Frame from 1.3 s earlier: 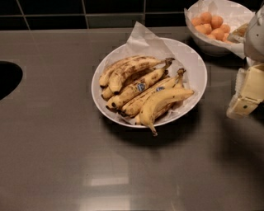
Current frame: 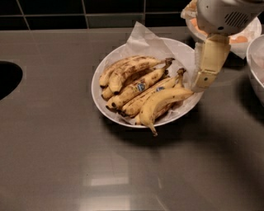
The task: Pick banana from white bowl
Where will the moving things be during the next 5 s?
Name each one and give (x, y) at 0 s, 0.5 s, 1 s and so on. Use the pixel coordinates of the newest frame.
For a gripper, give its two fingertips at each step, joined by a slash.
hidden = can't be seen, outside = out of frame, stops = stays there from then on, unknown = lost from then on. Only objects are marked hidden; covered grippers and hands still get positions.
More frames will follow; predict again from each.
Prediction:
robot gripper: (197, 89)/(184, 15) (192, 90)/(174, 20) (181, 90)/(160, 25) (171, 89)/(147, 27) (163, 88)/(142, 31) (157, 86)/(138, 39) (148, 84)/(130, 43) (141, 84)/(123, 46) (138, 85)/(120, 50) (139, 84)/(123, 53) (137, 82)/(122, 53)

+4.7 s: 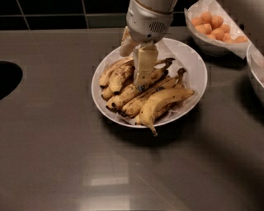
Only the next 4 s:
robot gripper: (139, 84)/(124, 54) (137, 81)/(122, 52) (139, 81)/(123, 53) (141, 82)/(125, 55) (143, 82)/(126, 56) (141, 80)/(126, 55) (140, 79)/(127, 56) (138, 77)/(128, 59) (137, 76)/(130, 61)

